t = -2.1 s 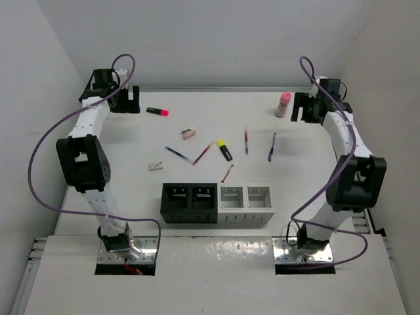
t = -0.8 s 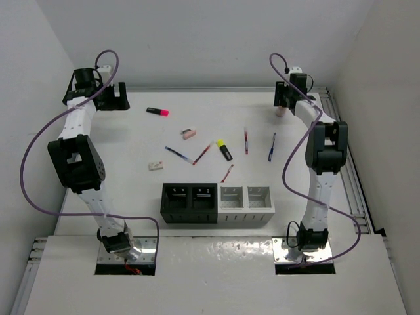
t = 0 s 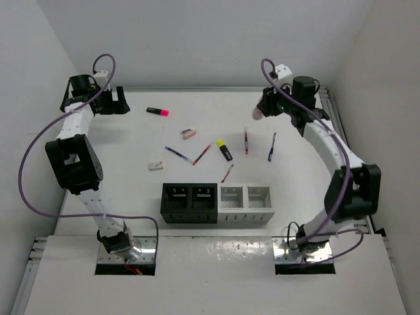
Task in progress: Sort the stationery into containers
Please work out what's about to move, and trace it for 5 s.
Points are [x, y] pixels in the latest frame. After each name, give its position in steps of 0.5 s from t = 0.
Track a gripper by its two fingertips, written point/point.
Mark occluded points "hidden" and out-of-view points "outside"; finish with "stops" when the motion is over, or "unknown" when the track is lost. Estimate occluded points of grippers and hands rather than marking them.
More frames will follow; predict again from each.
pink-capped bottle: [261, 108] [255, 141] [261, 170] [263, 188] [261, 195] stops
robot's left gripper: [110, 109]/[129, 109] [120, 110]/[139, 115] [122, 108]/[142, 117] [125, 125]/[144, 136] [130, 130]/[146, 142] [148, 113]/[162, 127] [180, 119]/[190, 132] [181, 124]/[191, 137] [185, 130]/[190, 136] [178, 124]/[182, 130] [165, 167]/[164, 176]
robot's right gripper: [259, 105]/[268, 101] [249, 144]/[255, 136] [261, 168]/[266, 159] [261, 192]/[265, 182] [258, 200]/[265, 184] [257, 174]/[270, 157] [274, 160]/[292, 151] [276, 162]/[294, 154] [275, 163]/[291, 155] [273, 165]/[287, 157] [273, 171]/[287, 163]

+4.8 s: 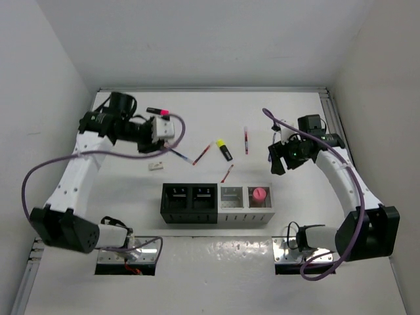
small pink stapler: hidden [179, 193] [178, 193] [176, 203] stops
white eraser: [156, 166] [156, 166] [156, 166] hidden [156, 166] [156, 166] [156, 166] hidden [155, 140] [171, 180] [180, 195]
robot's left gripper: [166, 140]/[166, 149] [174, 187]/[172, 196] [174, 185]/[172, 194] [172, 171]/[167, 195] [145, 153]/[152, 167] [146, 155]/[150, 169] [153, 157]/[156, 170] [159, 164]/[160, 169] [155, 134]/[156, 141] [174, 176]/[172, 184] [183, 192]/[181, 200]
robot's right gripper: [272, 171]/[286, 163] [275, 173]/[288, 166] [276, 171]/[290, 164] [276, 172]/[289, 165] [275, 170]/[289, 163] [277, 168]/[291, 163] [280, 167]/[295, 162] [280, 168]/[295, 162] [279, 167]/[295, 162] [276, 164]/[291, 160] [273, 155]/[288, 153]

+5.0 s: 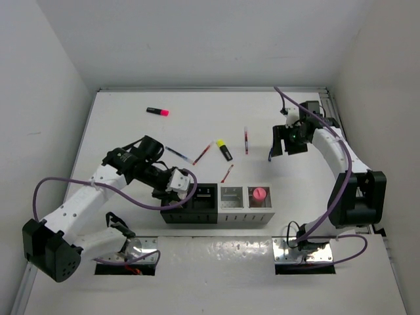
robot's left gripper: [183, 192]/[181, 200] [180, 167]/[180, 185] [149, 92]/[157, 101] [148, 96]/[156, 108] [157, 95]/[166, 107] [158, 105]/[167, 111] [154, 126]/[161, 129] [152, 115]/[163, 118] [155, 112]/[165, 113] [159, 106]/[169, 107] [160, 110]/[165, 111]
robot's right gripper: [273, 155]/[288, 153] [272, 152]/[287, 150] [274, 146]/[289, 143] [278, 148]/[294, 144] [278, 150]/[294, 146] stops

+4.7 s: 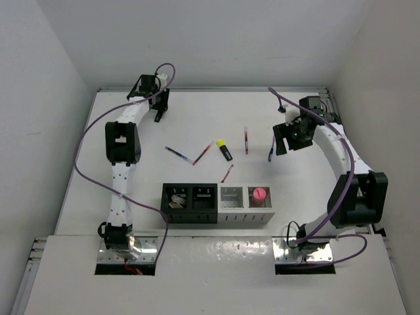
pink highlighter: [161, 113] [155, 123] [150, 134] [148, 141] [149, 142] [153, 135] [168, 129] [191, 162] [202, 179] [205, 190] [207, 197]
robot's left gripper: [161, 107]/[168, 108] [159, 112]/[164, 114] [151, 132]/[156, 135] [145, 140]/[154, 144] [147, 141]/[152, 143] [155, 137]/[159, 139] [168, 123]/[171, 129] [197, 159]/[198, 167] [205, 171]/[205, 179] [209, 185]/[208, 193] [203, 169]/[204, 190]
robot's right gripper: [278, 153]/[293, 149] [276, 154]/[292, 149] [276, 153]/[291, 148] [276, 154]/[291, 148] [275, 154]/[290, 149] [272, 155]/[287, 149] [273, 154]/[289, 148] [271, 152]/[286, 149] [265, 151]/[280, 148] [257, 149]/[271, 146] [242, 148]/[254, 143]

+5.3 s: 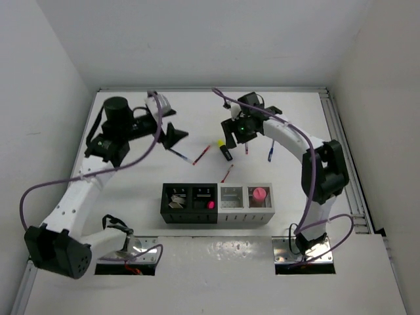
yellow highlighter: [224, 150] [224, 150] [224, 150] [227, 142] [232, 122] [212, 165] [202, 178] [196, 189] [197, 196] [202, 198] [205, 198]
robot's left gripper: [176, 113]/[188, 133] [146, 117]/[162, 126] [139, 119]/[155, 127] [137, 124]/[152, 131] [135, 119]/[150, 126] [132, 115]/[147, 124] [132, 120]/[148, 130] [135, 127]/[151, 137] [144, 126]/[155, 142] [178, 133]/[176, 144] [181, 143]/[176, 153]
robot's right gripper: [228, 147]/[240, 141] [219, 152]/[230, 145] [222, 151]/[229, 147] [225, 151]/[229, 148] [230, 118]/[235, 115] [208, 166]/[212, 162] [197, 179]/[199, 173] [192, 192]/[194, 186] [195, 170]/[202, 156] [245, 130]/[254, 127] [263, 131]/[274, 131]

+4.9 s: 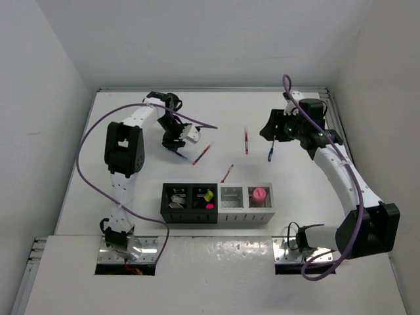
blue pen with clear cap: [178, 155] [178, 156] [168, 158] [161, 126] [183, 114] [196, 117] [212, 130] [232, 165] [234, 188] [234, 197] [234, 198]
robot's left gripper: [181, 142]/[176, 152] [178, 154]/[174, 160] [165, 168]/[164, 170] [157, 120]/[157, 122] [187, 115]/[187, 116] [196, 119]/[196, 120] [192, 112]/[196, 128] [179, 106]/[188, 119] [187, 119]/[197, 131] [195, 136]/[203, 147] [194, 149]/[201, 158]
robot's right gripper: [261, 132]/[272, 132] [263, 133]/[274, 133] [261, 129]/[271, 129] [243, 122]/[255, 119] [204, 114]/[217, 106] [197, 111]/[209, 106] [209, 119]/[211, 119] [231, 165]/[232, 163] [230, 193]/[233, 181] [234, 185]/[239, 170] [255, 146]/[263, 141]

